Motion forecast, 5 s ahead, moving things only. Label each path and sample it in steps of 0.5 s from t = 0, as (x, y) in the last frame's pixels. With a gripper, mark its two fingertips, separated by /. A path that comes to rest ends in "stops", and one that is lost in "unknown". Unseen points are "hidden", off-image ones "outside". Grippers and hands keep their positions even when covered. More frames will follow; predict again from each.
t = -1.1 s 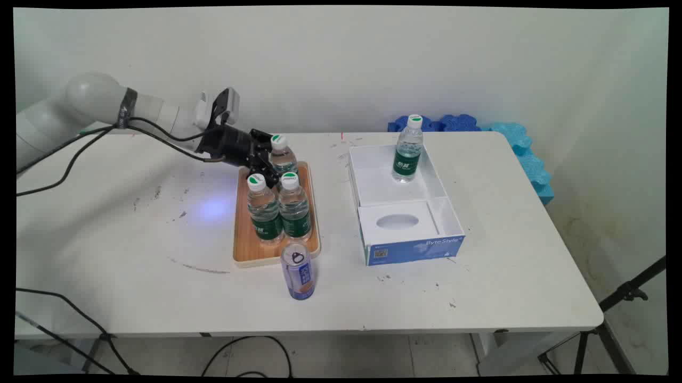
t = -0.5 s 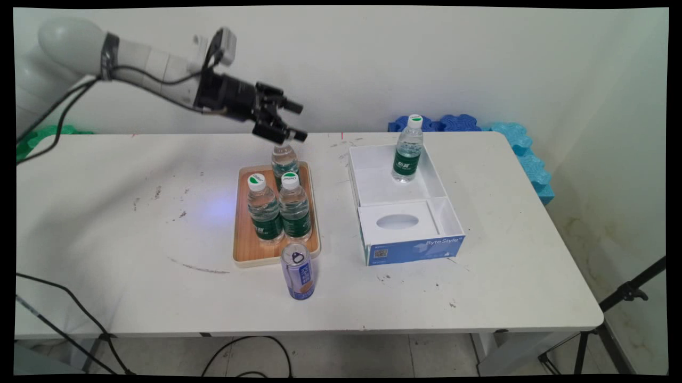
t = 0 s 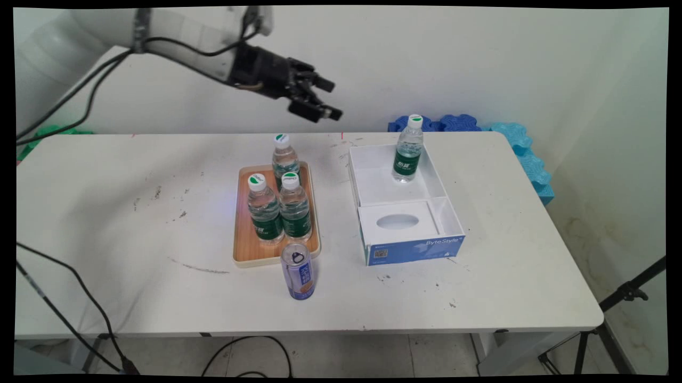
water bottle with green label: (408, 150) (408, 150) (408, 150) (409, 149) (399, 133) (379, 105) (355, 83) (310, 100) (264, 117) (246, 139) (251, 157)
black robot gripper: (341, 116)/(334, 87) (386, 127)/(377, 100) (405, 143)/(395, 118) (413, 150)/(405, 130) (405, 136)/(399, 120) (385, 108)/(380, 92) (361, 86)/(357, 70) (315, 103)/(312, 87) (268, 120)/(266, 104) (250, 141)/(248, 125) (254, 160)/(252, 143)

